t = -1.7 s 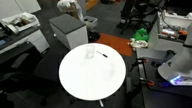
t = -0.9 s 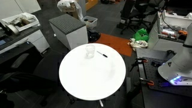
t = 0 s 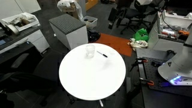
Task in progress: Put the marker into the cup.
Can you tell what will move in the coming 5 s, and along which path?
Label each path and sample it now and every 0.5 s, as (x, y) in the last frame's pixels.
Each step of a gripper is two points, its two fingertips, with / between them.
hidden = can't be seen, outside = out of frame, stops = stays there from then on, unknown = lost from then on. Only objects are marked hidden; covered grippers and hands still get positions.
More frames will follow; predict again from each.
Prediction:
gripper: (117, 25)/(110, 29) (112, 29)/(105, 32) (110, 33)/(103, 37) (111, 37)/(105, 41) (111, 39)/(105, 43) (111, 40)/(105, 44) (109, 44)/(104, 49) (109, 47)/(104, 52) (107, 48)/(101, 53) (107, 51)/(101, 55) (108, 52)/(102, 56)

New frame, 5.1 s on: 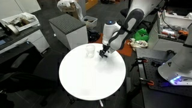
marker with black cap: (102, 54) (102, 54) (102, 54) (102, 53) (103, 50) (104, 47) (103, 43) (100, 39) (96, 36) (92, 35) (90, 37)
gripper: (108, 52)/(102, 57) (108, 53)/(102, 57) (106, 54)/(103, 56) (105, 55)/(104, 56) (105, 53)/(104, 54) (107, 49)/(106, 50) (106, 45)/(105, 46) (103, 41)/(102, 42) (99, 39)/(97, 40) (95, 38)/(94, 39) (92, 40)/(91, 41)

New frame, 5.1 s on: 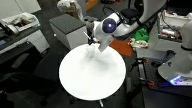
marker with black cap: (89, 38) (88, 39) (86, 40) (85, 41) (85, 41) (87, 40) (88, 41) (90, 49) (90, 51) stops
gripper: (92, 40)/(91, 42) (91, 42)/(89, 44) (89, 43)/(88, 44) (88, 44)/(87, 45) (87, 45)/(86, 46) (89, 44)/(88, 45) (91, 44)/(90, 45) (93, 43)/(88, 47) (94, 42)/(87, 48) (96, 40)/(88, 45) (97, 36)/(89, 40)

